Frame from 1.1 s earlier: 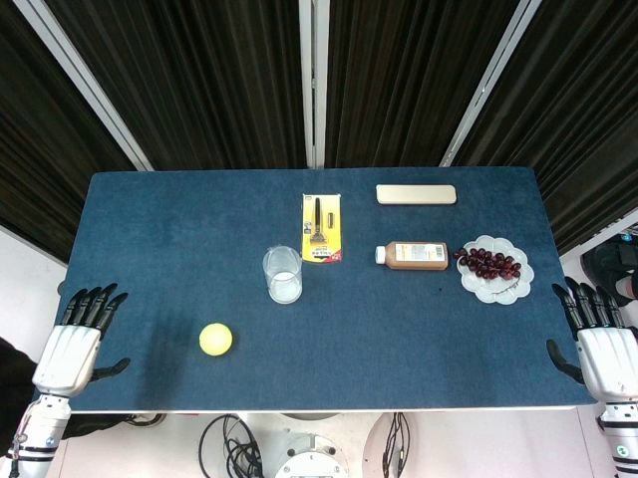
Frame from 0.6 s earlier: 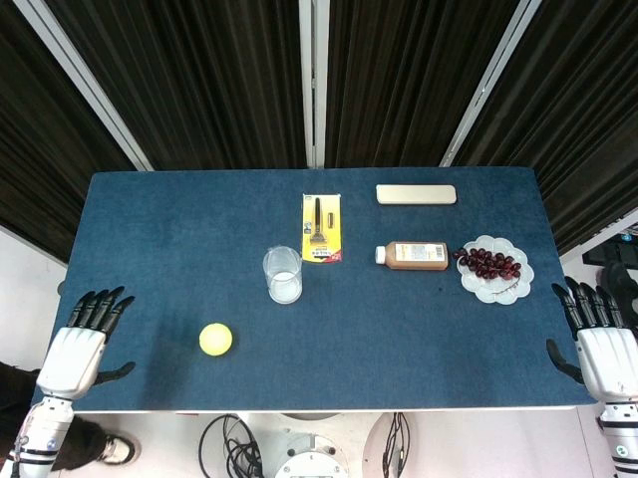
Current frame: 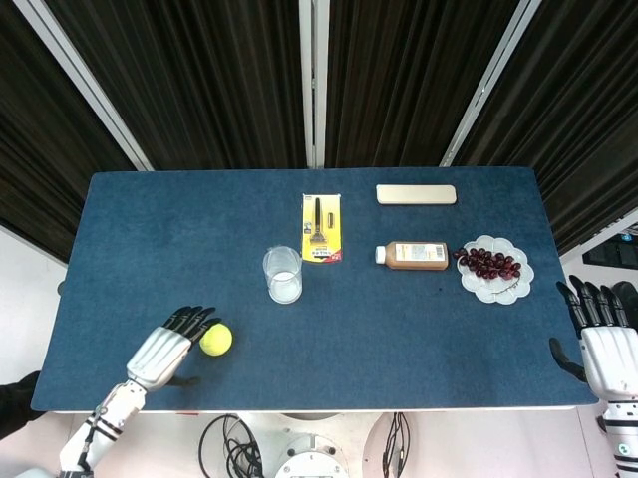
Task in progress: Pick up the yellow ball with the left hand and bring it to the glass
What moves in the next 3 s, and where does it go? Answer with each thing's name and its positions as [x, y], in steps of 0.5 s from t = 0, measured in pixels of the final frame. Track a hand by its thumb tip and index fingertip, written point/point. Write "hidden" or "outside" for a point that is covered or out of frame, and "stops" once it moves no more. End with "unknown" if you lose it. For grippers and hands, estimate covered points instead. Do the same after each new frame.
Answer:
yellow ball: [215, 340] [215, 340] [214, 342] [216, 322] [236, 281] [266, 264] [272, 262]
left hand: [197, 379]/[220, 320] [206, 372]/[227, 319] [217, 361]/[228, 329] [220, 342]/[229, 308] [243, 301]/[249, 266] [273, 284]/[280, 249] [279, 281]/[286, 247]

